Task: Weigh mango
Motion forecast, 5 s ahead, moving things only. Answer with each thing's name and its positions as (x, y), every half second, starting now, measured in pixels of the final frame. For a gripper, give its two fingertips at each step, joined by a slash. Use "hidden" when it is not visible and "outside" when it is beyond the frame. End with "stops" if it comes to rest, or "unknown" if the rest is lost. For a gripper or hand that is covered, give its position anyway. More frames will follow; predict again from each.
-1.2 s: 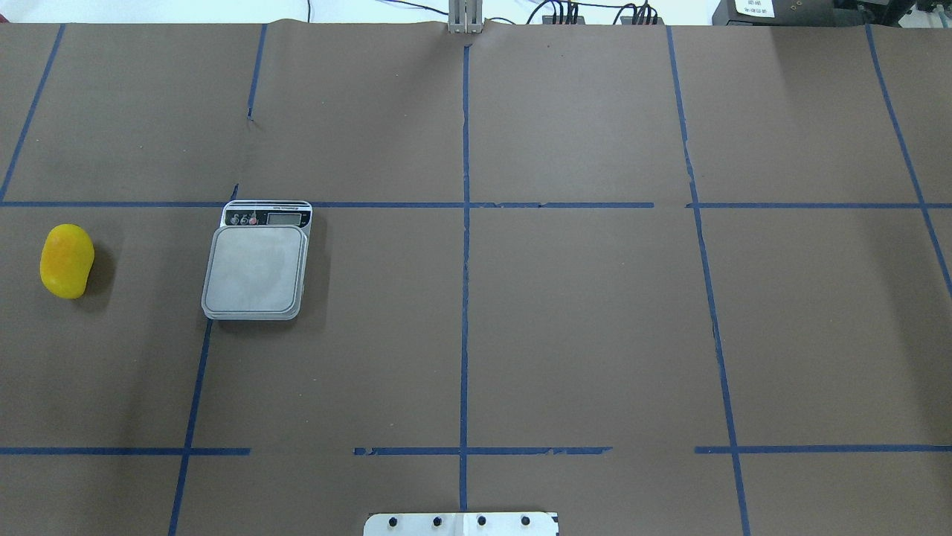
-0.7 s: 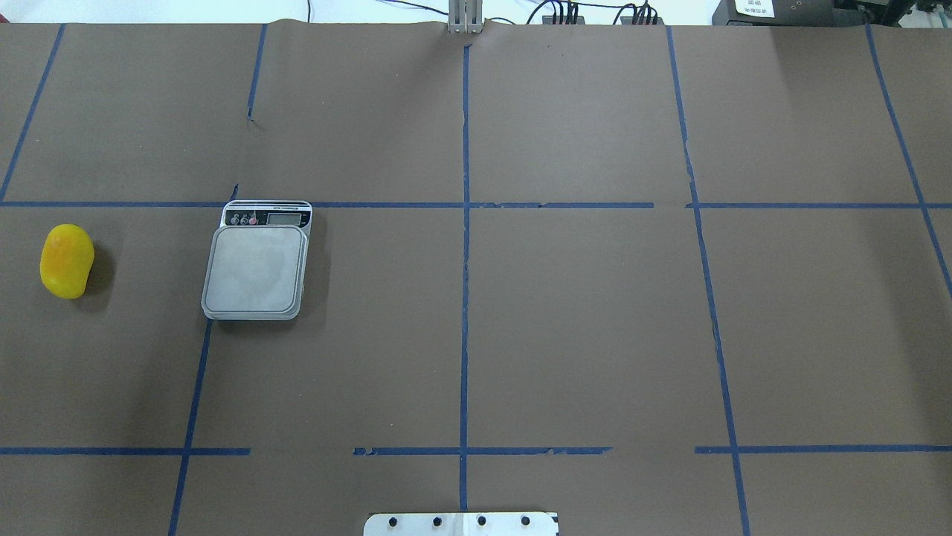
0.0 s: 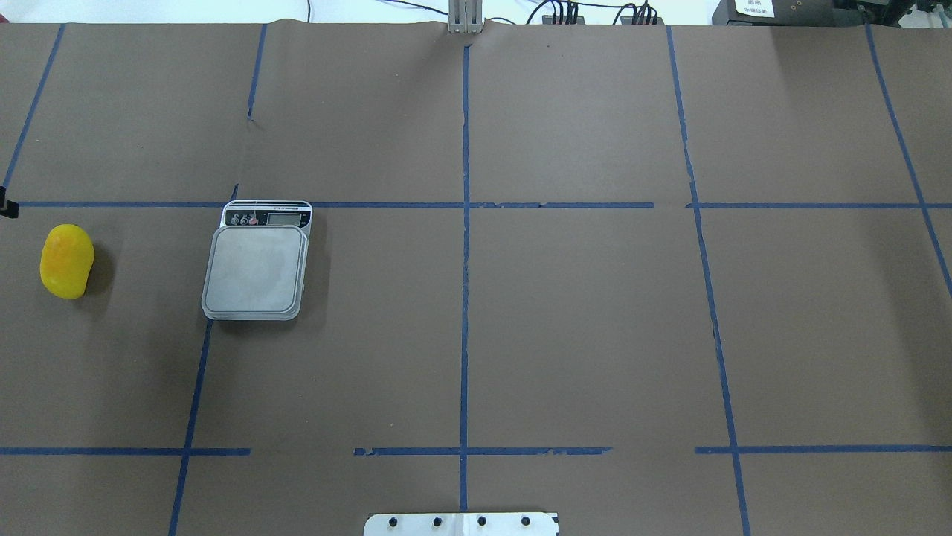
yellow mango: (65, 261) (65, 261) (65, 261) (65, 258) (66, 254) (85, 241) (156, 228) (221, 242) (236, 253) stops
robot's left gripper: outside/(18, 213) (15, 248)/(70, 244) (29, 260)/(83, 256) (41, 267)/(91, 265) (57, 261)/(90, 260) (70, 253)/(106, 251) (151, 232)/(189, 228) (215, 257)/(251, 253) (216, 260)/(264, 256) (160, 202)/(219, 198) outside/(27, 132)

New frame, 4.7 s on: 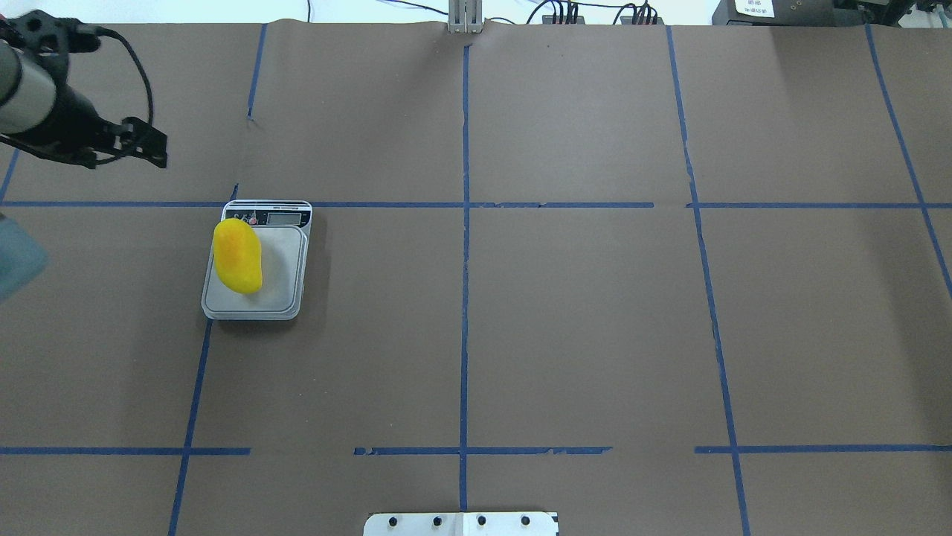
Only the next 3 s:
robot's left gripper: (95, 163)/(160, 164) outside outside outside outside outside outside

